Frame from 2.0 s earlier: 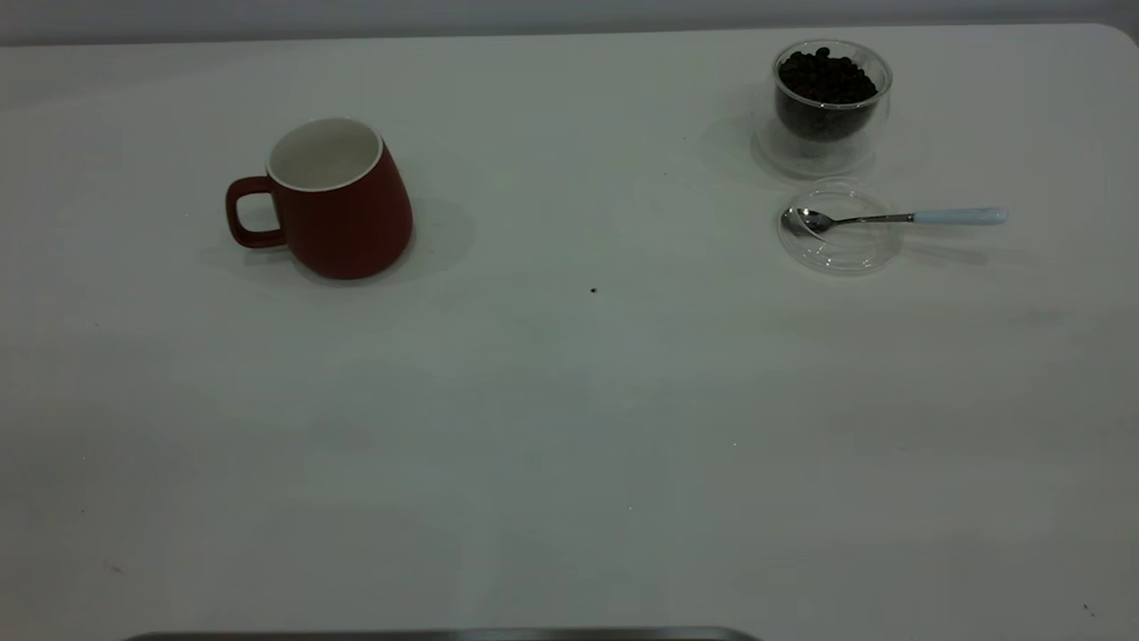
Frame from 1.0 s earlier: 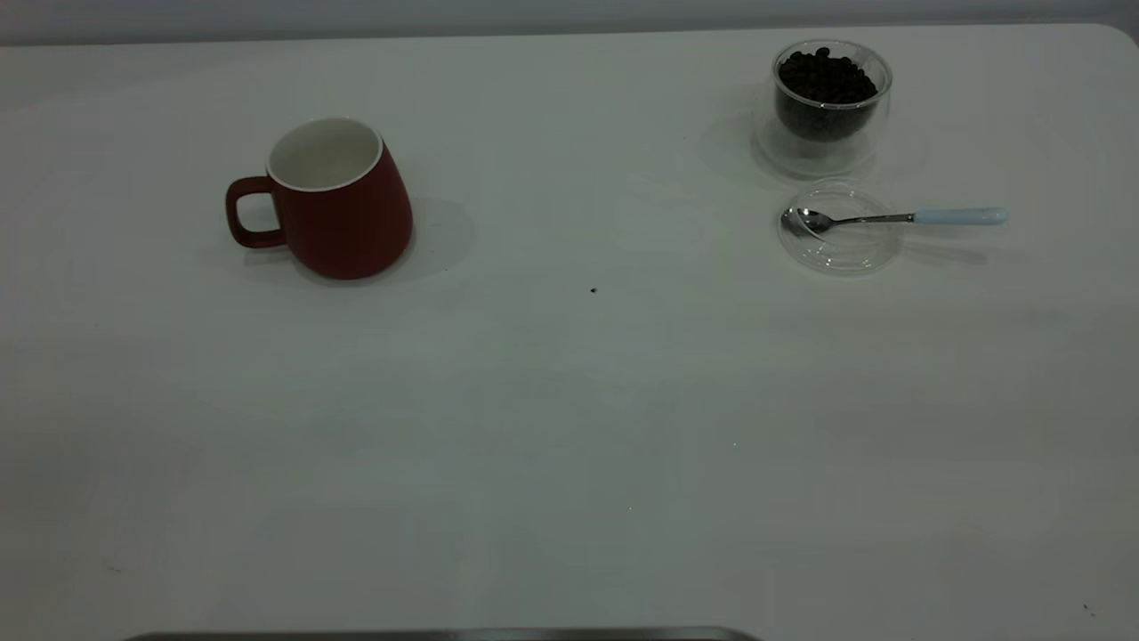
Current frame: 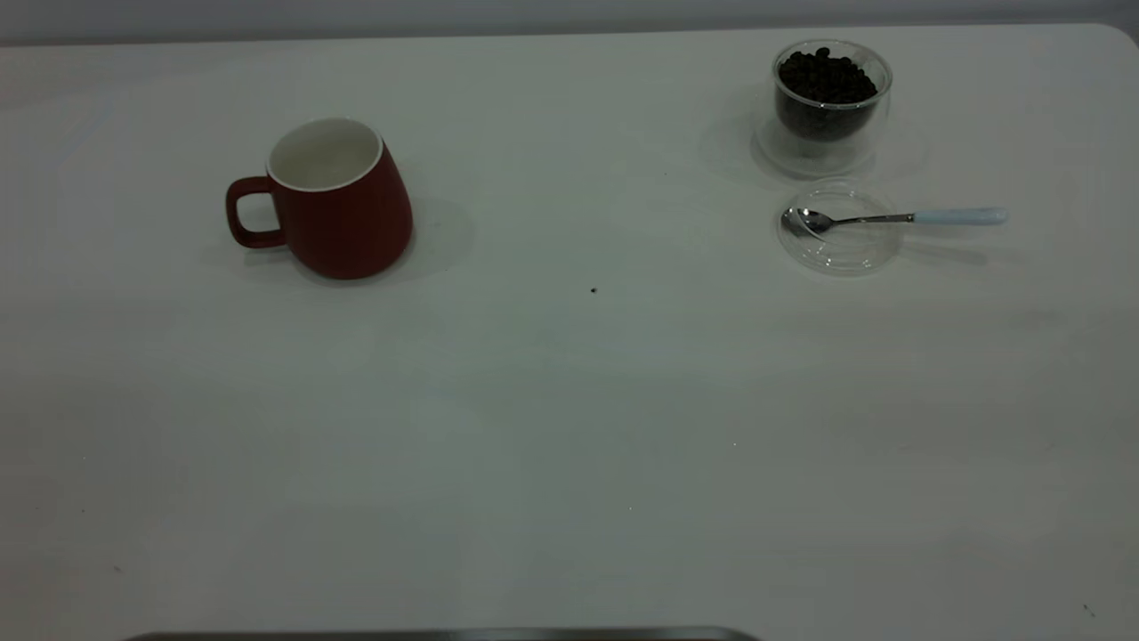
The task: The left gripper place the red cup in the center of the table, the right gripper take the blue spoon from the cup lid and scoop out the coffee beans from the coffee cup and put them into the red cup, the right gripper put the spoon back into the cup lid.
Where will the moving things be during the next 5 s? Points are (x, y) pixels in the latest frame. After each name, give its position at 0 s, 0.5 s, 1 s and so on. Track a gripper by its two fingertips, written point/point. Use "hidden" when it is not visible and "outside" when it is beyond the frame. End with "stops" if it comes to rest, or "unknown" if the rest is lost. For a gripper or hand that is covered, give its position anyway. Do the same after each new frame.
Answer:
red cup: (326, 198) (326, 198) (326, 198) (326, 198) (326, 198) (356, 198) (442, 200) (509, 201) (534, 201) stops
robot's left gripper: outside outside outside (140, 12)/(157, 73) (205, 115)/(210, 174) (248, 136)/(251, 192) (353, 138)/(348, 196) (484, 142)/(470, 204) outside/(397, 19) outside outside

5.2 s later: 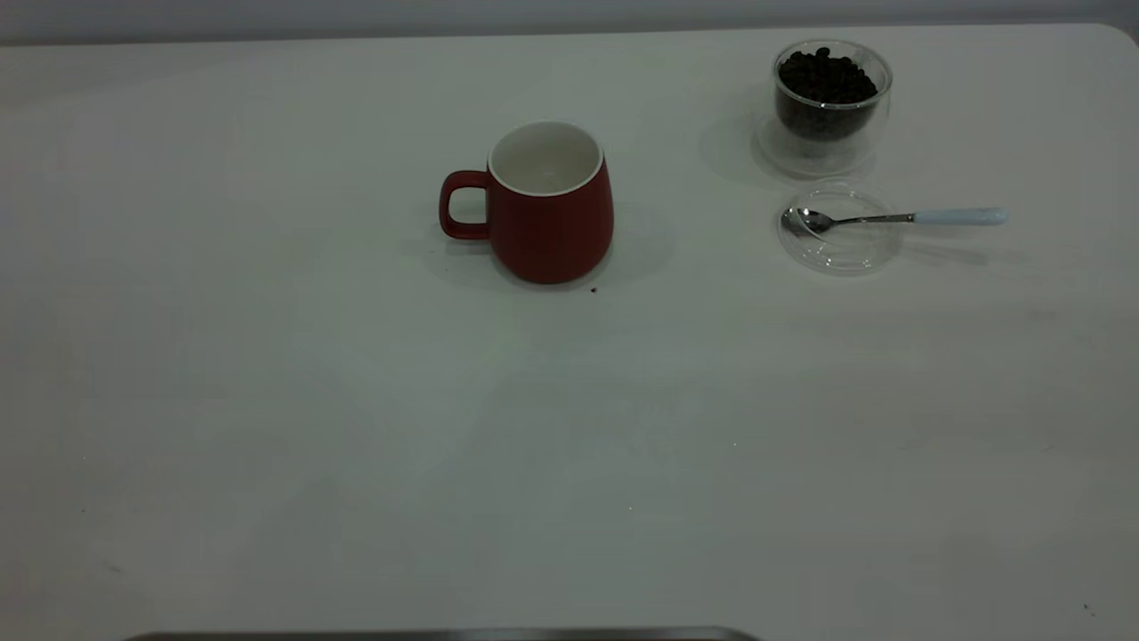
robot's right gripper: outside outside outside outside outside outside outside (952, 36)/(999, 103) (948, 157)/(986, 224) (977, 189)/(1008, 255) (961, 191)/(988, 251)

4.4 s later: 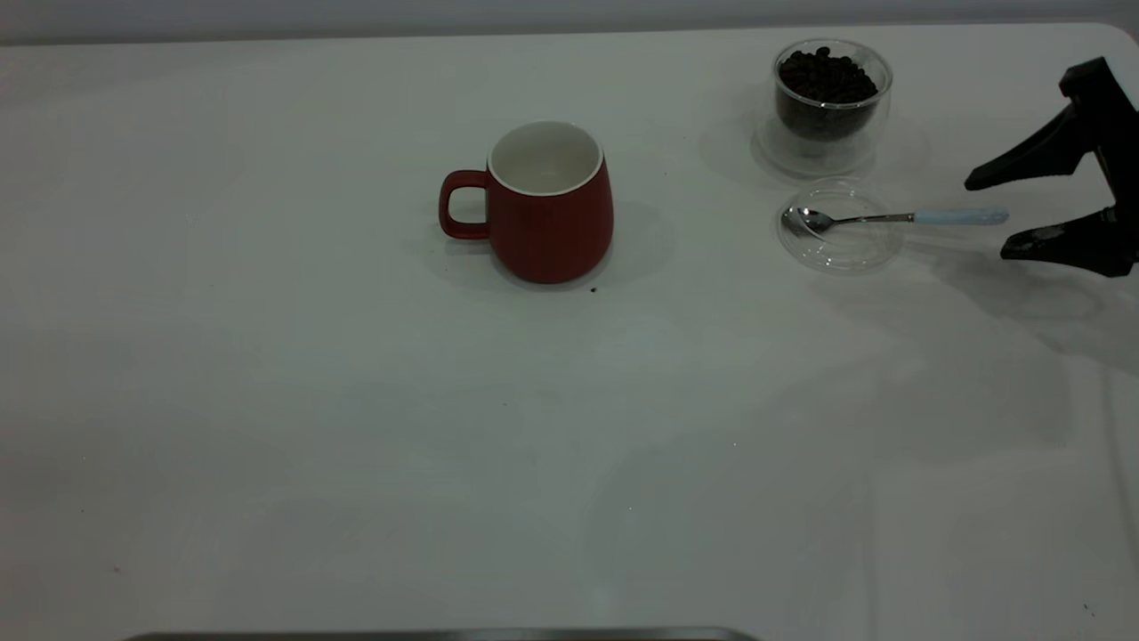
blue-handled spoon: (893, 219) (893, 219) (893, 219) (886, 211) (883, 195) (922, 125) (971, 45) (968, 37) (936, 57) (927, 71) (931, 75)
clear cup lid: (840, 228) (840, 228) (840, 228) (834, 225) (825, 219) (816, 221) stops
robot's right gripper: (976, 182)/(1010, 250) (966, 191)/(995, 253) (958, 201)/(979, 246) (955, 199)/(963, 217) (950, 183)/(954, 195) (1000, 72)/(1006, 83) (1047, 18)/(1054, 29) (1028, 4)/(1036, 14) (999, 23)/(1008, 32) (990, 39)/(997, 49) (998, 51)/(1004, 63)

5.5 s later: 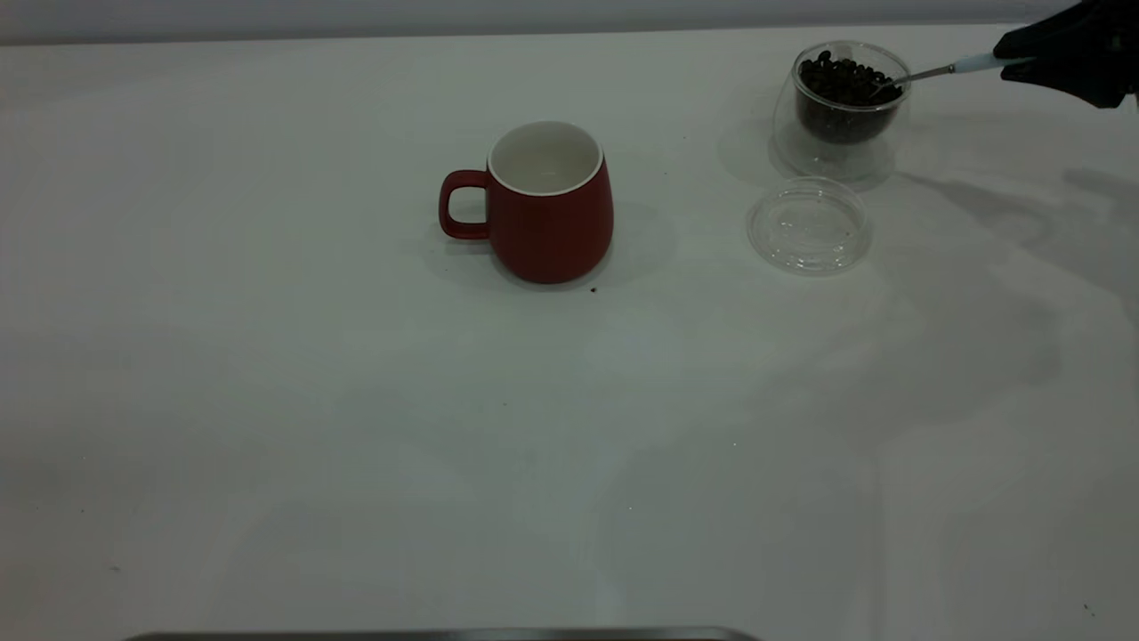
blue-handled spoon: (936, 73) (933, 74) (929, 68) (938, 37) (860, 44) (736, 75) (658, 101) (646, 96) (655, 111) (658, 110) (686, 89)
spoonful of coffee beans: (851, 84) (847, 80) (842, 71) (845, 35) (767, 46) (642, 82) (563, 117) (552, 112) (568, 134) hidden hidden
robot's right gripper: (1008, 51)/(1012, 64) (1011, 64)/(1013, 78) (1006, 58)/(1006, 72) (1021, 31)/(1020, 46) (945, 36)/(945, 50) (815, 56)/(816, 71) (734, 77)/(736, 92) (723, 69)/(726, 82) (728, 83)/(732, 92) (726, 84)/(731, 87) (769, 39)/(772, 51)

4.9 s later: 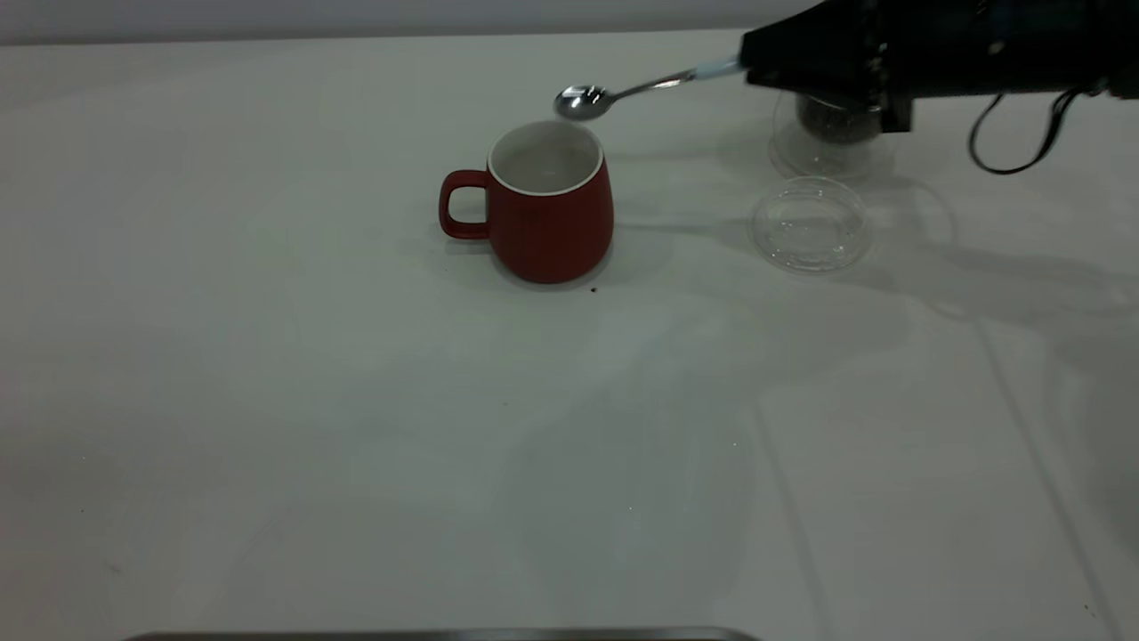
blue-handled spoon: (664, 82) (801, 129) (884, 166) (887, 191) (874, 203) (867, 207) (865, 208) (862, 212) stops
robot's right gripper: (749, 52)/(752, 62) (914, 58)/(916, 73) (986, 165)/(993, 178) (963, 177)/(969, 189) (942, 183)/(947, 195) (935, 192)/(939, 203) (937, 198)/(949, 221) (946, 169)/(976, 218) (1130, 87)/outside outside outside

